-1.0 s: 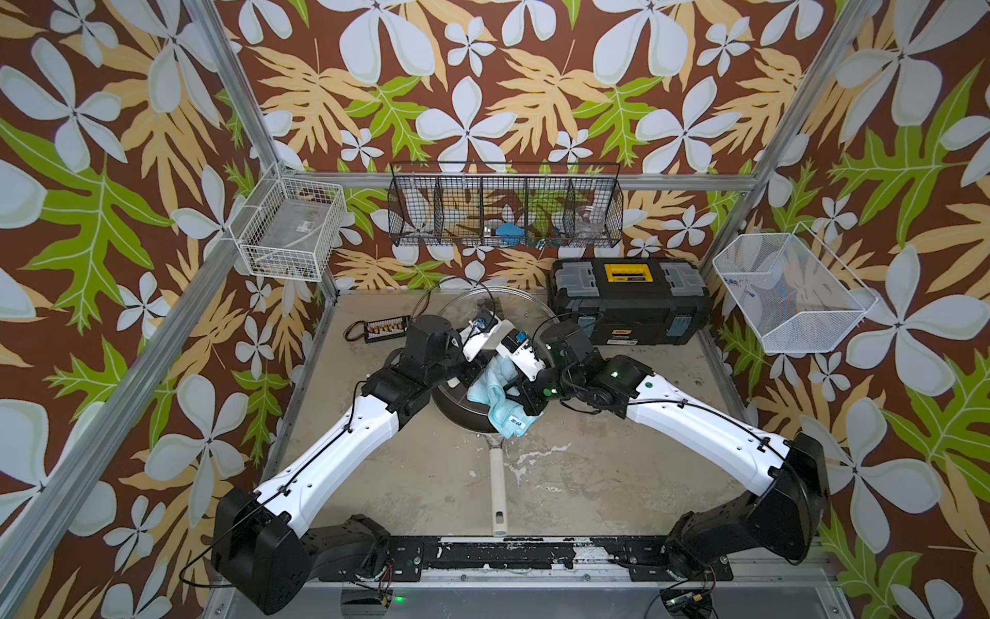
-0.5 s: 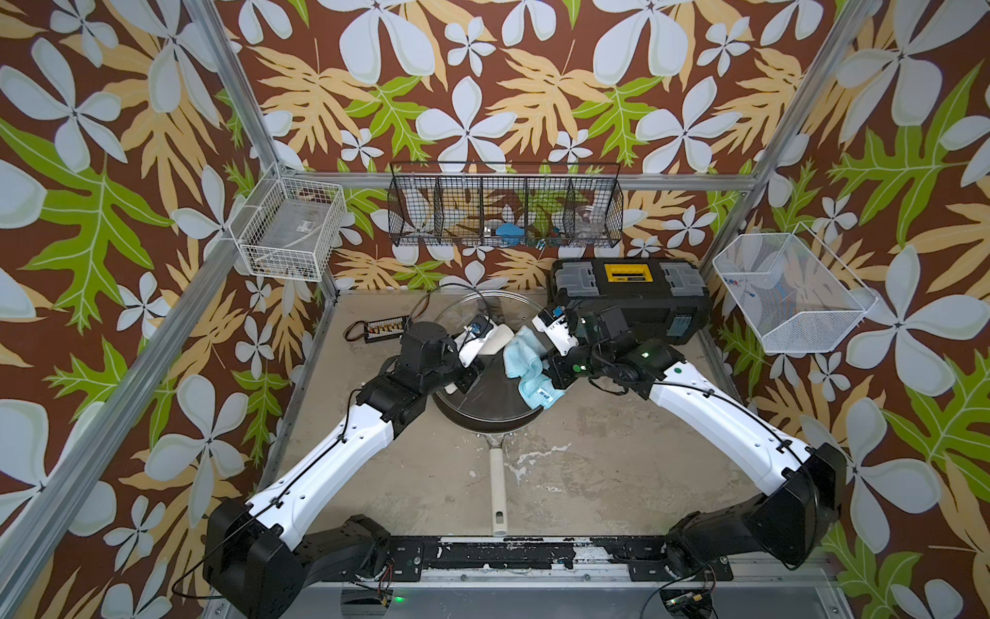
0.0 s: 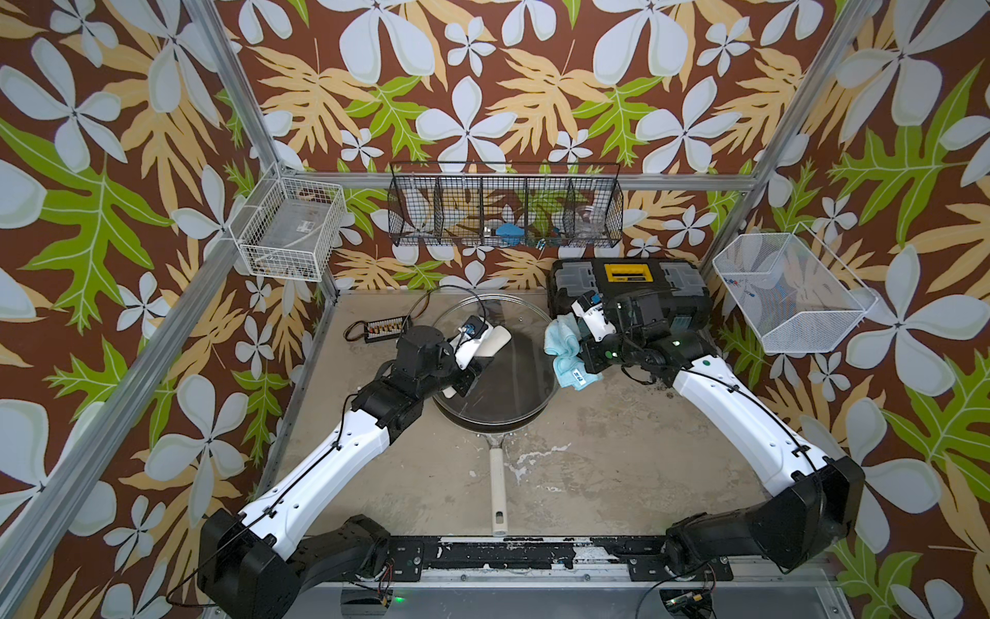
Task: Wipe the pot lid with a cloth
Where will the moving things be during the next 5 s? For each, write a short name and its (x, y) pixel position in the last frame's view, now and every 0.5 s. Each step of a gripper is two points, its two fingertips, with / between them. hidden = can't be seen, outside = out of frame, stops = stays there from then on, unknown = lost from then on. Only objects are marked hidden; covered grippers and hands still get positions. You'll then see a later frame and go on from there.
light blue cloth: (571, 353) (599, 385) (605, 407) (605, 413) (601, 419) stops
robot's left gripper: (478, 346)/(492, 359) (470, 354)/(486, 362) (469, 354)/(486, 358) (474, 362)/(492, 364) (487, 368)/(505, 370) stops
robot's right gripper: (571, 350)/(573, 349) (599, 382)/(601, 382) (604, 405)/(606, 404) (605, 411)/(608, 411) (602, 419)/(605, 418) (600, 418)/(606, 417) (594, 417)/(612, 414) (590, 408)/(625, 401) stops

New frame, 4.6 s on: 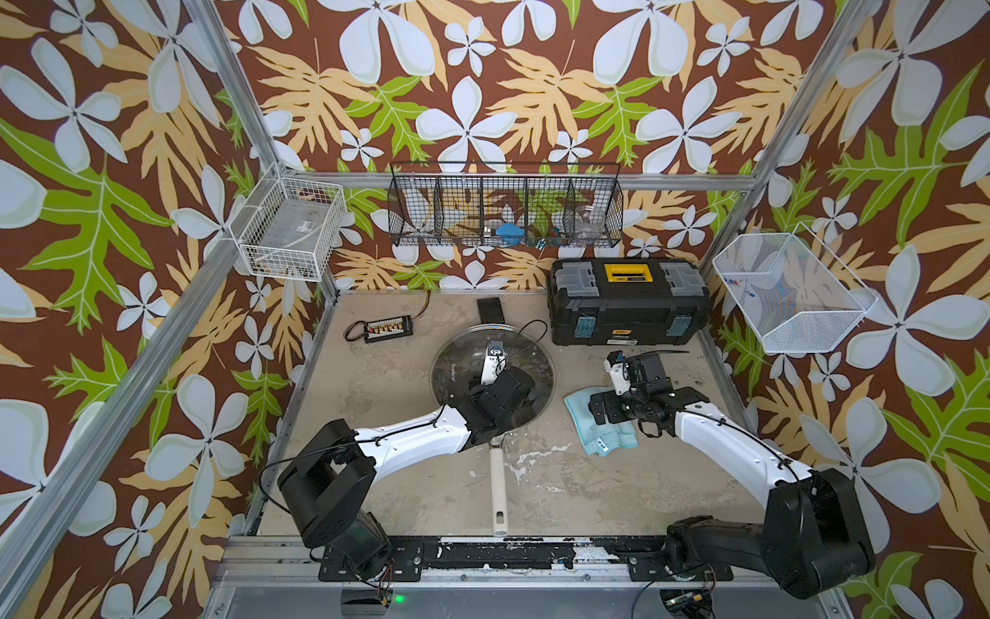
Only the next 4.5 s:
robot's left gripper: (485, 373)/(502, 374) (485, 374)/(502, 374) (482, 375)/(500, 375) (483, 375)/(501, 375) (483, 371)/(503, 371) (472, 367)/(513, 366) (414, 362)/(457, 360) (373, 376)/(415, 371) (380, 385)/(421, 383) (372, 387)/(412, 384)
robot's right gripper: (590, 407)/(625, 400) (590, 408)/(625, 400) (590, 408)/(625, 400) (590, 408)/(625, 400) (589, 408)/(624, 400) (589, 408)/(624, 400) (599, 395)/(636, 387) (619, 392)/(658, 389) (622, 382)/(662, 380) (623, 378)/(662, 376)

